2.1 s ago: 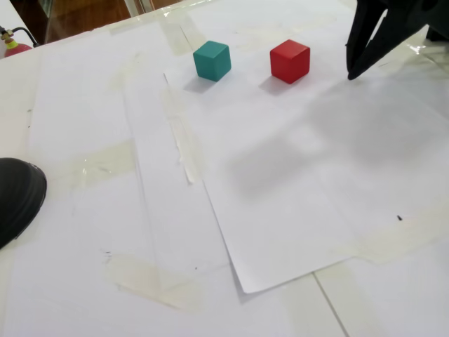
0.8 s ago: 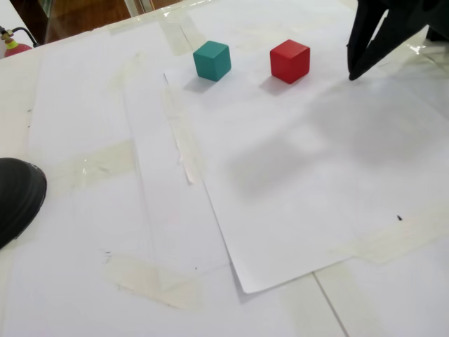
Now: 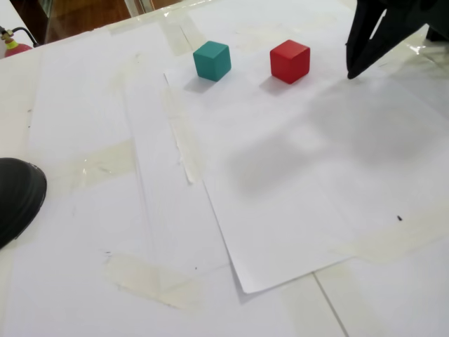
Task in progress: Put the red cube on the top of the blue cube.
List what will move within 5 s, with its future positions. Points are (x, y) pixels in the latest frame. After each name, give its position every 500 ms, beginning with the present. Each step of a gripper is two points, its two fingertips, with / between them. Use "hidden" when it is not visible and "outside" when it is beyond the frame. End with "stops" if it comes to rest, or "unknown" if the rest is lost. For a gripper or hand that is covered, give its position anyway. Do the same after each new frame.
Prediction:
gripper: (349, 75)/(349, 75) outside outside (311, 23)/(304, 20) (299, 47)/(279, 35) (316, 47)/(282, 30) (309, 73)/(277, 57) (305, 81)/(275, 67) (303, 80)/(277, 67) (300, 81)/(283, 72) (297, 78)/(283, 71)

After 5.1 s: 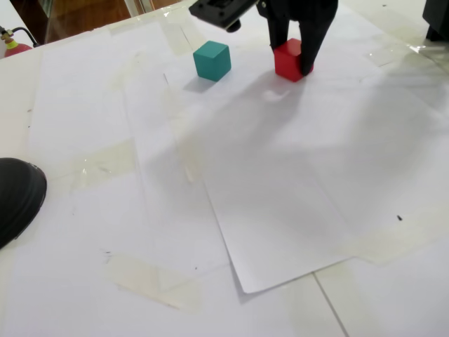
red cube: (294, 60) (272, 24) (238, 1) (223, 2) (214, 13) (209, 28) (208, 32) (207, 35) stops
gripper: (299, 77)/(285, 70) (278, 40)/(265, 33) (242, 16)/(228, 9) (232, 19)/(218, 12) (222, 29)/(207, 23) (218, 44)/(203, 38) (217, 51)/(202, 46) (216, 56)/(201, 50) (218, 59)/(201, 54) (218, 60)/(198, 53) (223, 60)/(196, 49)

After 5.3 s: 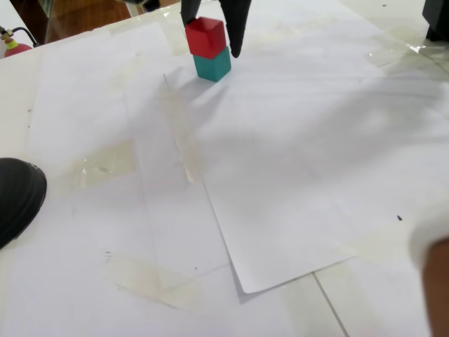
gripper: (232, 59)/(202, 47) (233, 38)/(202, 25) outside outside (345, 29)/(345, 29) (348, 62)/(348, 62) (355, 79)/(355, 79) (354, 82)/(354, 82) stops

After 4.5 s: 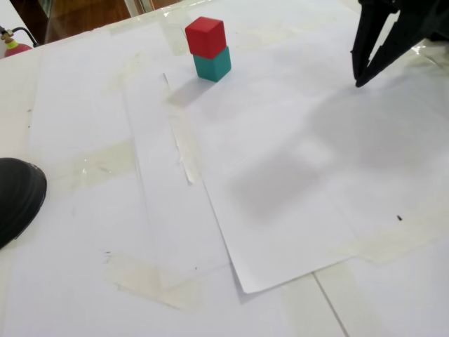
red cube: (206, 38) (206, 38) (206, 38) (206, 38) (206, 38) (221, 51) (249, 76) (259, 90) (270, 103) (276, 111) (276, 111)
teal cube: (212, 61) (212, 61) (212, 61) (212, 61) (212, 61) (212, 61) (214, 62) (218, 63) (223, 65) stops
gripper: (356, 83)/(356, 83) (356, 83)/(356, 83) (356, 83)/(356, 83) (356, 83)/(356, 83) (356, 83)/(356, 83) (356, 83)/(356, 83) (356, 83)/(356, 83) (356, 83)/(356, 83) (350, 78)/(350, 78) (347, 65)/(346, 62) (336, 58)/(333, 56)

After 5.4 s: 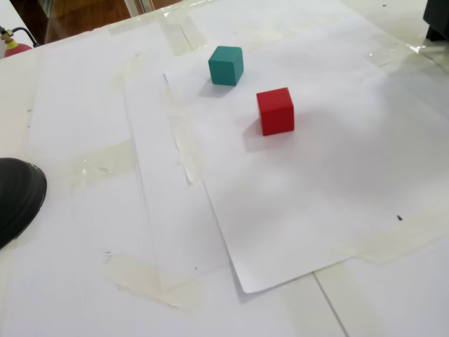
red cube: (276, 111) (276, 111) (276, 111) (276, 111) (276, 111) (276, 111) (276, 111) (276, 111) (276, 111) (276, 111) (280, 102)
gripper: outside outside (308, 70)/(308, 70) (290, 79)/(290, 79) (272, 76)/(271, 75) (273, 84)/(257, 66) (283, 109)/(264, 86) (281, 125)/(265, 100) (284, 135)/(268, 111) (282, 138)/(269, 117) (281, 139)/(272, 124)

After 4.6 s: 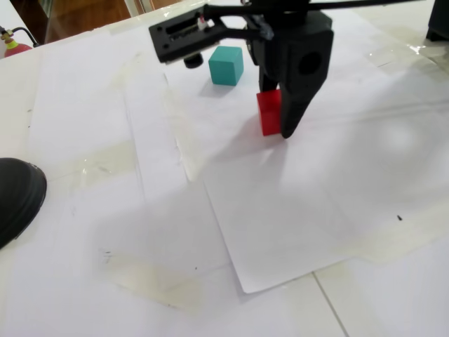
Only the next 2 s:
red cube: (276, 111) (281, 98) (284, 77) (257, 42) (237, 24)
gripper: (283, 137)/(270, 117) (280, 137)/(272, 124) (289, 98)/(280, 87) (265, 66)/(257, 56) (229, 36)/(224, 26)

